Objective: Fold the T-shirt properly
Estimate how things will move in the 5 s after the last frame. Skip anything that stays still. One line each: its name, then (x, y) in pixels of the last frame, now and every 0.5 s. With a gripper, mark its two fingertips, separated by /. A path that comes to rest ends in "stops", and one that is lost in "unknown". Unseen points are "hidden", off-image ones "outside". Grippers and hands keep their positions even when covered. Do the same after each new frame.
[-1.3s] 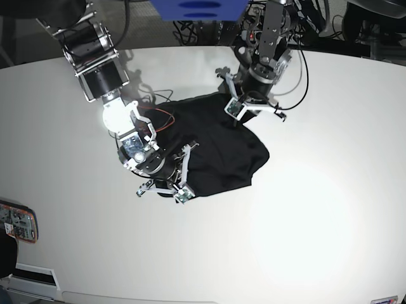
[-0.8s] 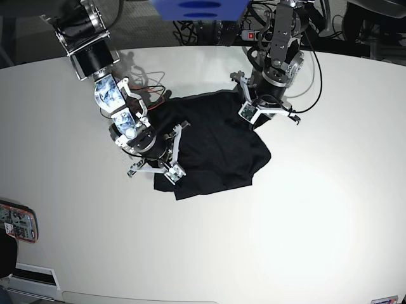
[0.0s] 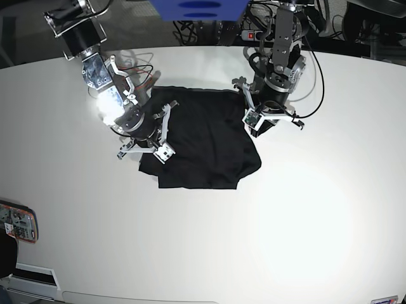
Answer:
robot's left gripper: (254, 143)/(254, 143) (266, 154)/(265, 154) (275, 162)/(275, 162) (280, 127)/(279, 127) (291, 90)/(290, 90) (285, 46)/(284, 46) (270, 29)/(269, 28) (260, 21)/(260, 21) (262, 23)/(261, 22) (273, 15)/(272, 15) (291, 0)/outside
robot's right gripper: (153, 144)/(153, 144) (141, 188)/(141, 188) (107, 186)/(107, 186) (56, 165)/(56, 165) (51, 112)/(51, 112) (51, 64)/(51, 64) (64, 2)/(64, 2) outside (84, 9)/(84, 9) outside outside

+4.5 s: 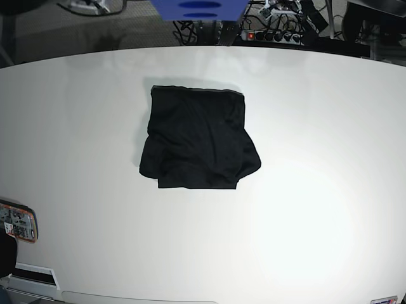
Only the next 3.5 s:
robot's left gripper: (274, 12)/(273, 12) (291, 0)/outside (290, 2)/(290, 2) (290, 2)/(290, 2) (290, 6)/(290, 5) (291, 33)/(290, 32) (269, 27)/(269, 26) (266, 20)/(266, 20)
robot's right gripper: outside outside outside outside outside (53, 8)/(53, 8) (95, 27)/(95, 27) (125, 19)/(125, 19)

